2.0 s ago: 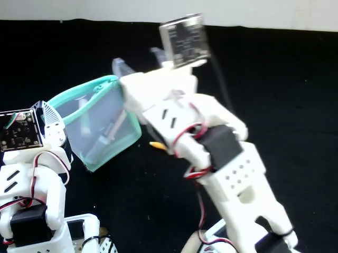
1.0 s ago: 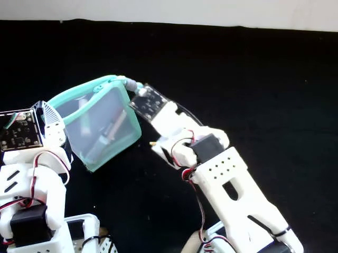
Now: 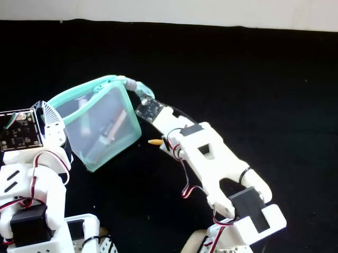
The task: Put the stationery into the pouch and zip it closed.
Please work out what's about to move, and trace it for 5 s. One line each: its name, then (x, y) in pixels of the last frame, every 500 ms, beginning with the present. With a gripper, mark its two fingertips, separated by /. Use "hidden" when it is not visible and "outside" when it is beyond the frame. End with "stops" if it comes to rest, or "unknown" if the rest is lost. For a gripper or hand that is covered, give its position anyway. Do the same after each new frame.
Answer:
translucent pouch with mint zipper: (95, 121) (95, 122) (95, 122) (95, 122) (95, 122) (95, 122) (99, 121) (102, 121) stops
orange pen: (176, 144) (176, 144) (175, 145) (179, 142) (180, 126) (173, 99) (165, 66) (142, 44) (84, 51) (47, 67) (61, 84)
left gripper: (40, 101)/(43, 102) (40, 102)/(43, 103) (40, 102)/(43, 103) (40, 102)/(43, 103) (40, 102)/(43, 103) (40, 102)/(43, 103) (47, 100)/(50, 101) (52, 99)/(55, 100) stops
right gripper: (170, 148)/(178, 139) (170, 147)/(174, 141) (169, 147)/(173, 141) (174, 142)/(179, 138) (174, 124)/(180, 120) (166, 96)/(173, 93) (158, 63)/(166, 60) (137, 32)/(146, 29) (76, 37)/(86, 34) (36, 60)/(45, 55) (50, 78)/(58, 73)

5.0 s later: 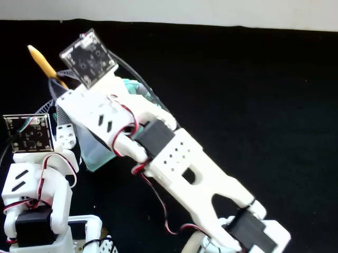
orange pen: (61, 84) (92, 129) (105, 133) (108, 133) (108, 133) (109, 134) (110, 134) (110, 135) (111, 136) (111, 138) (112, 140)
left gripper: (53, 100)/(56, 100) (53, 100)/(57, 100) (54, 100)/(57, 101) (52, 99)/(55, 99) (49, 98)/(53, 99) (44, 99)/(48, 99) (43, 102)/(55, 101) (46, 108)/(65, 105) (48, 113)/(68, 109) (50, 118)/(70, 113) (54, 123)/(72, 119)
right gripper: (50, 78)/(58, 73) (66, 91)/(92, 76) (87, 86)/(115, 73) (129, 97)/(156, 84) (144, 116)/(168, 104) (147, 124)/(171, 112) stops

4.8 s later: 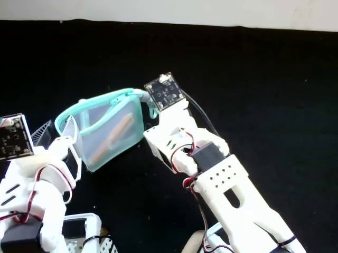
translucent pouch with mint zipper: (102, 127) (105, 130) (108, 133) (105, 136) (82, 130) (52, 123) (34, 121) (22, 124) (16, 126) stops
orange pen: (111, 139) (112, 142) (113, 145) (110, 145) (88, 136) (59, 130) (43, 129) (32, 131) (26, 133) stops
left gripper: (51, 121)/(71, 116) (59, 126)/(74, 123) (66, 132)/(76, 131) (67, 136)/(73, 137) (43, 137)/(49, 138) (13, 139)/(17, 139) (0, 138)/(1, 137) (0, 141)/(0, 140) (0, 145)/(0, 143) stops
right gripper: (148, 124)/(171, 112) (148, 124)/(171, 112) (148, 124)/(171, 112) (148, 124)/(171, 112) (148, 124)/(171, 112) (145, 126)/(168, 113) (122, 117)/(145, 105) (99, 107)/(121, 95) (89, 109)/(109, 98) (83, 118)/(101, 106) (78, 124)/(95, 114)

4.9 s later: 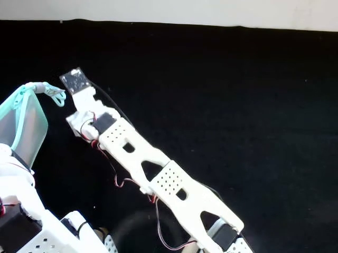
translucent pouch with mint zipper: (17, 128) (17, 128) (17, 128) (17, 128) (31, 125) (55, 119) (79, 114) (103, 114) (123, 118) (130, 123) (127, 124)
orange pen: (27, 135) (27, 135) (27, 135) (27, 135) (41, 132) (64, 127) (87, 122) (109, 123) (129, 127) (136, 131) (132, 132)
green and white glue stick: hidden hidden hidden (109, 143) hidden hidden hidden (193, 20) (163, 30) (121, 50) (106, 59)
left gripper: (0, 147)/(0, 145) (0, 147)/(0, 145) (0, 147)/(0, 145) (0, 147)/(0, 145) (9, 141)/(10, 139) (24, 130)/(28, 128) (40, 119)/(45, 118) (63, 115)/(69, 115) (83, 114)/(89, 116) (91, 117)/(97, 118) (89, 117)/(95, 119)
right gripper: (77, 124)/(95, 113) (83, 123)/(96, 115) (89, 126)/(99, 120) (99, 138)/(108, 133) (115, 128)/(126, 123) (133, 100)/(146, 96) (152, 72)/(166, 69) (176, 28)/(197, 26) (150, 31)/(173, 26) (107, 52)/(130, 43) (94, 62)/(114, 52)

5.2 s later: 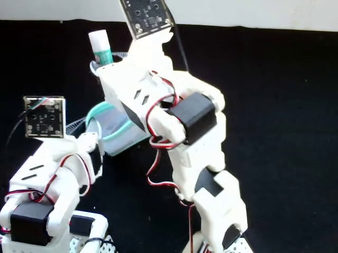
translucent pouch with mint zipper: (125, 123) (123, 122) (122, 121) (121, 121) (119, 121) (117, 121) (117, 122) (116, 123) (109, 121) (112, 121) (131, 127)
green and white glue stick: (105, 61) (106, 81) (107, 102) (102, 105) (91, 96) (78, 91) (87, 99) (95, 107) (108, 112) (123, 124) (134, 141)
left gripper: (87, 117)/(92, 119) (85, 117)/(90, 119) (83, 117)/(88, 119) (81, 118)/(87, 119) (80, 119)/(85, 120) (76, 119)/(82, 121) (75, 120)/(82, 121) (74, 120)/(81, 121) (70, 119)/(77, 120) (71, 119)/(78, 120) (94, 119)/(100, 122)
right gripper: (93, 63)/(113, 54) (93, 84)/(113, 74) (94, 105)/(113, 93) (90, 109)/(107, 97) (81, 102)/(96, 89) (68, 96)/(83, 83) (77, 104)/(91, 91) (85, 112)/(99, 99) (98, 119)/(113, 104) (114, 133)/(127, 118) (127, 151)/(140, 135)

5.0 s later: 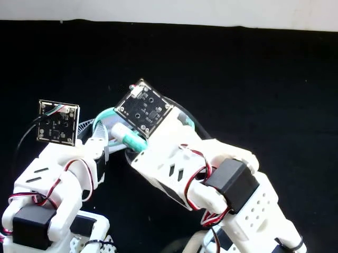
translucent pouch with mint zipper: (131, 127) (149, 143) (151, 140) (153, 143) (153, 145) (148, 142) (140, 136) (133, 129) (127, 126) stops
orange pen: hidden (149, 145) (150, 143) hidden (155, 144) (150, 142) (140, 138) (131, 135) (125, 133) stops
green and white glue stick: (134, 141) (151, 143) (149, 138) hidden (133, 148) (129, 147) (122, 144) (115, 141) (110, 139) stops
left gripper: (94, 119)/(100, 122) (117, 131)/(123, 136) (120, 132)/(125, 136) (121, 133)/(127, 136) (121, 133)/(127, 137) (115, 132)/(120, 135) (105, 129)/(111, 131) (95, 126)/(101, 128) (88, 124)/(94, 125) stops
right gripper: (127, 151)/(140, 135) (148, 153)/(160, 140) (140, 149)/(161, 132) (136, 137)/(163, 120) (154, 119)/(185, 105) (172, 120)/(203, 108) (180, 134)/(210, 123) (189, 147)/(217, 138) (187, 152)/(216, 145) (180, 147)/(211, 142) (175, 141)/(208, 137)

